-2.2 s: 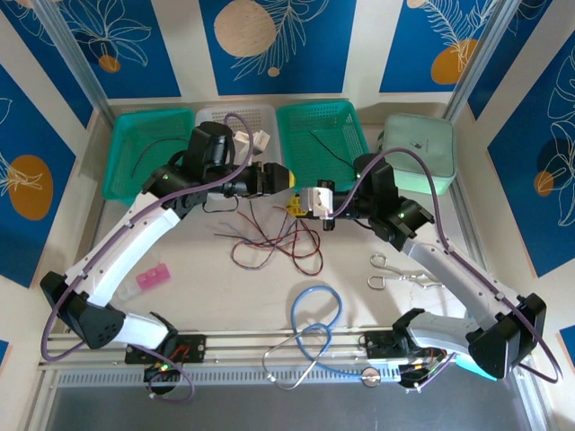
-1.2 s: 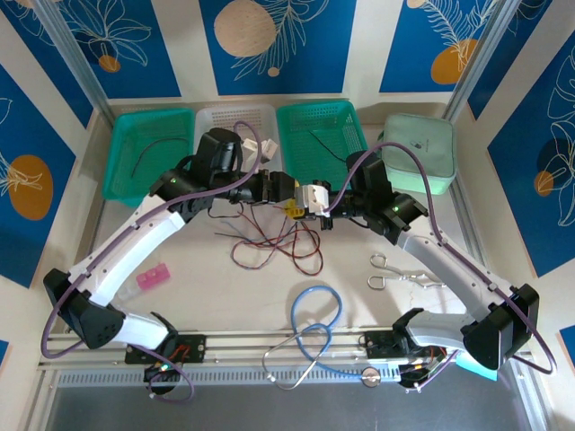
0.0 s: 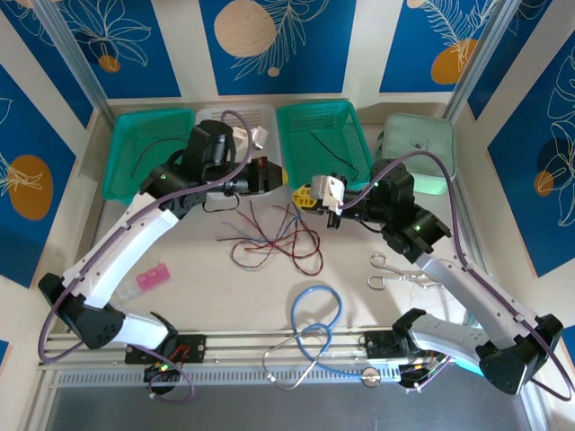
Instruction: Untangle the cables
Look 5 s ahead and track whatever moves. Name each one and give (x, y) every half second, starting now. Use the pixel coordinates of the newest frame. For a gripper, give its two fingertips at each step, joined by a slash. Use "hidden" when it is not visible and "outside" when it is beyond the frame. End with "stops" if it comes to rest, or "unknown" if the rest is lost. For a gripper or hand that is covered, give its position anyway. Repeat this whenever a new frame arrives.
black wire: (274, 226) (294, 203) (304, 166) (308, 144) (290, 130) (342, 133) (363, 124) (379, 118) (389, 115) (398, 111) (421, 112)
blue wire: (273, 222) (289, 203) (291, 167) (287, 146) (262, 149) (286, 154) (265, 163) (249, 170) (239, 176) (228, 182) (212, 200)
robot's left gripper: (286, 178)/(286, 178) (278, 156)/(278, 156) (259, 127)/(259, 127) (250, 118)/(250, 118) (229, 105)/(229, 105) (214, 128)/(214, 128) (209, 150)/(209, 150) (185, 160)/(185, 159) (167, 165)/(167, 164) (161, 177)/(161, 176) (157, 188)/(157, 188)
robot's right gripper: (294, 196)/(295, 195) (315, 157)/(315, 157) (340, 120)/(341, 120) (361, 102)/(361, 102) (379, 94)/(379, 94) (421, 98)/(421, 98) (472, 87)/(473, 87) (515, 80)/(515, 80) (521, 80)/(521, 80) (538, 66)/(538, 66) (550, 58)/(550, 58)

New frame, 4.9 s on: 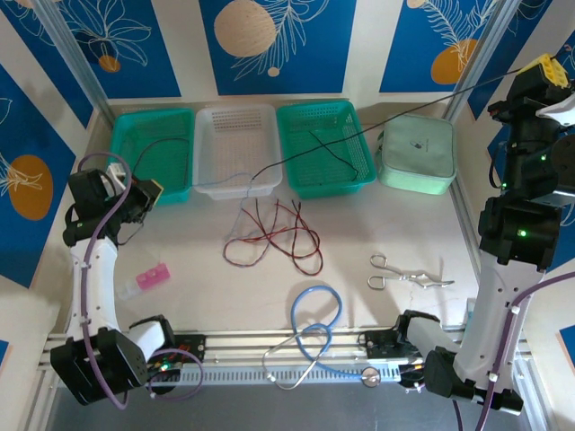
black wire: (400, 114) (505, 103) (431, 144) (463, 142) (427, 128) (344, 79) (327, 68) (316, 140) (321, 159) stops
blue wire: (224, 190) (166, 241) (193, 186) (200, 132) (225, 94) (210, 100) (215, 105) (208, 119) stops
robot's left gripper: (160, 188)/(160, 188) (153, 185)/(153, 185) (145, 143)/(145, 143) (167, 77)/(167, 77) (183, 30)/(183, 30) (180, 30)/(180, 30) (169, 35)/(169, 35) (173, 56)/(173, 56) (169, 56)/(170, 56) (168, 54)/(168, 53) (167, 52)/(167, 52)
robot's right gripper: (548, 59)/(548, 59) (551, 59)/(551, 60) (537, 76)/(537, 76) (509, 88)/(509, 88) (493, 63)/(493, 63) outside (341, 23)/(341, 23) (327, 146)/(327, 146) (326, 116)/(352, 120) (283, 172)/(302, 155) (228, 174)/(241, 151)

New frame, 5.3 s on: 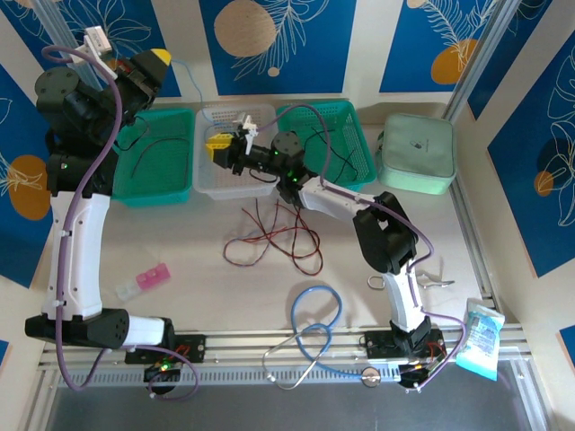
blue wire: (209, 119) (211, 124) (216, 130) (224, 137) (231, 143) (238, 150) (243, 146) (247, 136) (252, 126) (246, 121) (241, 115)
robot's left gripper: (168, 54)/(168, 54) (168, 55)/(168, 55) (153, 58)/(153, 58) (145, 54)/(145, 54) (196, 88)/(196, 88) (224, 87)/(224, 87) (237, 46)/(237, 46) (256, 67)/(256, 67) (247, 53)/(247, 53) (230, 61)/(230, 61) (216, 88)/(216, 87)
robot's right gripper: (206, 146)/(209, 141) (208, 151)/(208, 151) (239, 170)/(239, 170) (267, 184)/(267, 184) (262, 175)/(262, 175) (240, 193)/(240, 193) (247, 194)/(247, 193) (229, 183)/(229, 183) (240, 167)/(240, 167) (261, 155)/(261, 155) (267, 128)/(267, 128)

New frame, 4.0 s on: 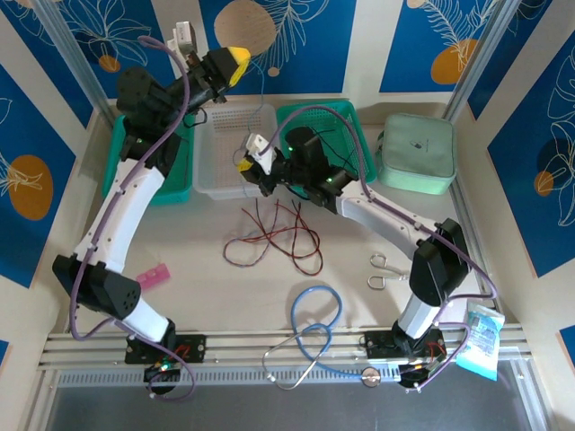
blue wire: (252, 126) (246, 121) (241, 115) (238, 124) (247, 127) (260, 125) (281, 118) (270, 126) (251, 139) (232, 151) (240, 162)
robot's left gripper: (247, 53)/(247, 53) (230, 61)/(230, 61) (217, 87)/(217, 86) (192, 135)/(192, 135) (186, 152)/(186, 152) (190, 172)/(190, 172) (187, 177)/(194, 165) (184, 176)/(192, 164) (184, 183)/(195, 173) (186, 187)/(197, 176) (187, 192)/(197, 180)
robot's right gripper: (240, 167)/(240, 167) (261, 155)/(261, 155) (267, 129)/(267, 128) (288, 103)/(288, 103) (320, 85)/(321, 85) (338, 83)/(338, 83) (300, 78)/(301, 78) (258, 77)/(258, 77) (234, 77)/(234, 77) (253, 128)/(253, 128) (256, 158)/(267, 154)

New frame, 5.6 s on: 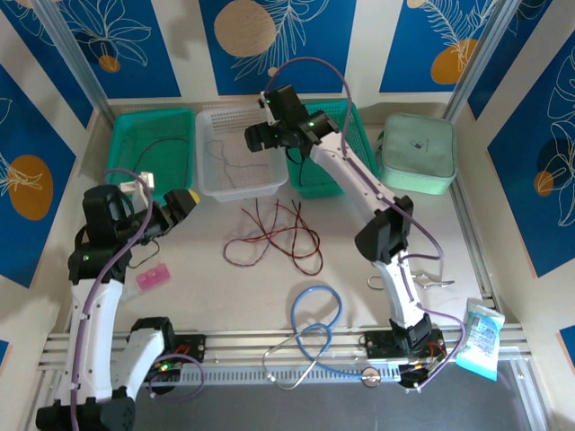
robot's left gripper: (185, 209)/(197, 197) (187, 212)/(198, 201) (205, 211)/(220, 199) (205, 219)/(221, 207) (206, 238)/(224, 230) (205, 260)/(224, 251) (194, 265)/(211, 252) (193, 265)/(210, 252) (194, 262)/(209, 250) (195, 242)/(207, 230) (198, 231)/(209, 219)
robot's right gripper: (254, 139)/(283, 130) (287, 173)/(317, 177) (276, 168)/(302, 175) (269, 179)/(294, 186) (272, 187)/(302, 185) (254, 238)/(266, 234) (238, 251)/(246, 247) (226, 264)/(234, 260) (229, 263)/(229, 263) (232, 249)/(232, 248) (240, 237)/(240, 237)

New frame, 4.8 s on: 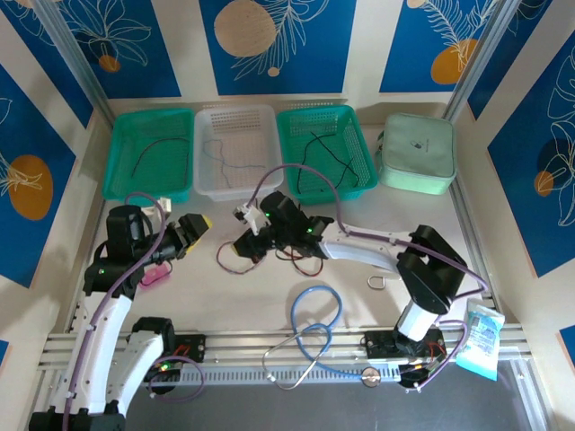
twisted red and blue wires: (246, 250) (246, 250) (246, 250) (245, 249) (244, 249) (246, 255) (248, 262) (248, 262) (248, 255) (248, 237) (246, 218)
robot's left gripper: (200, 235)/(210, 223) (196, 235)/(208, 223) (199, 249)/(210, 236) (198, 247)/(210, 234) (198, 247)/(210, 234) (198, 247)/(210, 234) (198, 246)/(209, 233) (198, 246)/(209, 233) (195, 234)/(207, 223) (193, 203)/(204, 194) (199, 195)/(208, 184)
robot's right gripper: (234, 246)/(234, 246) (229, 235)/(236, 232) (233, 242)/(246, 240) (238, 240)/(251, 240) (231, 238)/(245, 239) (233, 250)/(247, 249) (235, 250)/(247, 250) (243, 249)/(248, 250) (241, 236)/(241, 236) (238, 201)/(238, 201) (232, 182)/(232, 182)

